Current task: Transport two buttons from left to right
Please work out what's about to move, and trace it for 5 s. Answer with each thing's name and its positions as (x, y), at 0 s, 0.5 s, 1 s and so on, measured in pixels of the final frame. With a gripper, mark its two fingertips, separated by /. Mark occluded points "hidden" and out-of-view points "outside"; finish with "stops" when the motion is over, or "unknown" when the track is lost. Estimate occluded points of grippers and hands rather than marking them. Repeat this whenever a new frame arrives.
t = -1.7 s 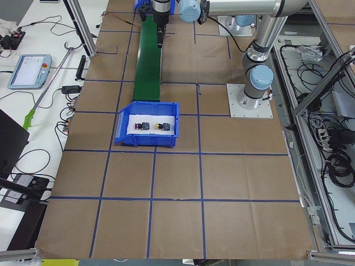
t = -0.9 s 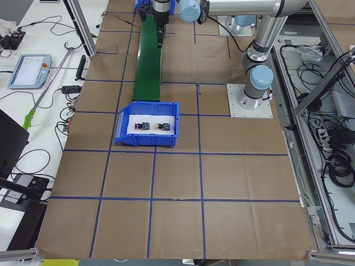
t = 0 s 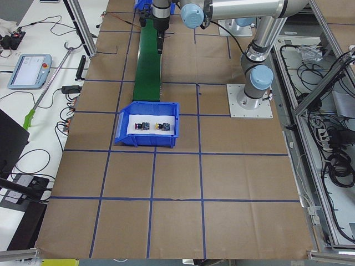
robot's left gripper: (160, 53)/(161, 42) (157, 71)/(158, 58) (153, 94)/(156, 81) (150, 109)/(154, 95) (151, 120)/(154, 106) (155, 122)/(156, 108) (156, 129)/(157, 115) (159, 133)/(160, 120) (161, 134)/(161, 120) (164, 130)/(164, 123) (163, 126)/(163, 120)

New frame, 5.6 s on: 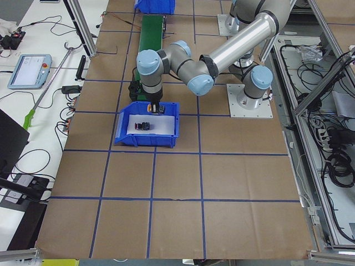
yellow push button: (156, 109) (151, 85) (147, 70) (147, 73) (147, 74) (147, 75) (147, 73) (147, 70) (148, 68) (148, 65) (148, 63)
robot's left gripper: (157, 113)/(157, 106) (149, 87)/(149, 81) (149, 73)/(148, 68) (148, 80)/(147, 75) (148, 81)/(147, 76) (146, 78)/(144, 67) (144, 67)/(143, 55) (140, 81)/(141, 68) (142, 106)/(144, 92) (142, 119)/(145, 104) (142, 129)/(144, 115)

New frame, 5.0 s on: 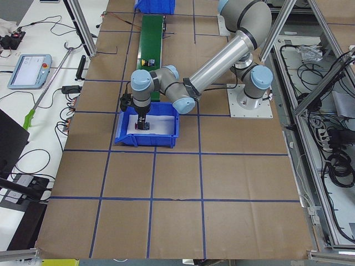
yellow push button: (148, 63) (148, 60) (148, 58) (149, 56) (149, 54) (149, 52) hidden hidden hidden hidden hidden
red push button: (142, 126) (142, 126) (142, 126) (142, 126) (142, 124) (143, 119) (144, 102) (146, 85) (146, 80) stops
robot's left gripper: (142, 129)/(145, 115) (143, 132)/(145, 118) (141, 135)/(143, 122) (140, 133)/(142, 123) (139, 128)/(139, 123) (142, 121)/(142, 116) (147, 112)/(148, 106) (145, 90)/(145, 86) (146, 75)/(146, 71) (144, 81)/(144, 77) (142, 86)/(142, 82)
robot's right gripper: outside outside outside outside (155, 3)/outside (154, 7)/(154, 1) (153, 11)/(153, 4) (153, 12)/(154, 6) stops

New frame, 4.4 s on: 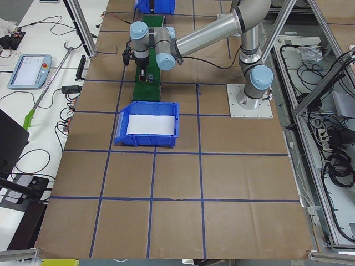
red push button: (146, 78) (145, 80) (144, 82) (144, 81) (144, 78) (144, 75) (144, 73) (145, 71) (145, 68) (145, 66) (145, 63)
robot's left gripper: (145, 80)/(145, 76) (142, 86)/(143, 82) (142, 85)/(142, 78) (144, 79)/(144, 68) (155, 64)/(155, 53) (163, 55)/(163, 44) (163, 54)/(163, 43) stops
robot's right gripper: (153, 14)/(153, 7) (152, 15)/(153, 8) (151, 16)/(151, 9) (151, 19)/(152, 13) (152, 20)/(153, 14) (152, 22)/(153, 15) (151, 23)/(152, 16) (150, 24)/(151, 18) (151, 27)/(152, 20) (152, 27)/(153, 21) (150, 20)/(150, 16)

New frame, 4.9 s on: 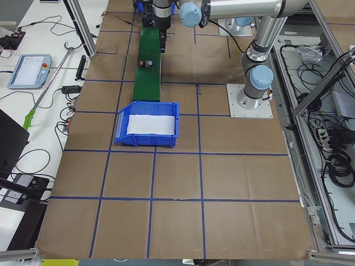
red push button: (145, 64) (146, 61) (146, 58) (146, 56) (146, 54) (147, 52) (147, 50) (147, 47) (148, 44) (148, 42) (148, 40)
robot's right gripper: (151, 23)/(151, 20) (149, 1)/outside outside outside outside outside (169, 2)/outside (167, 3)/outside outside outside outside

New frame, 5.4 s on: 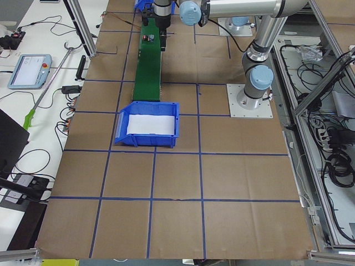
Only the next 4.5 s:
red push button: (148, 38) (148, 36) (149, 34) (149, 32) (149, 30) (149, 28) hidden hidden hidden hidden
robot's right gripper: outside (155, 2)/outside (155, 6)/outside (152, 16)/(153, 8) (149, 24)/(149, 17) (149, 28)/(149, 21) (150, 28)/(150, 22) (151, 17)/(151, 13) outside outside

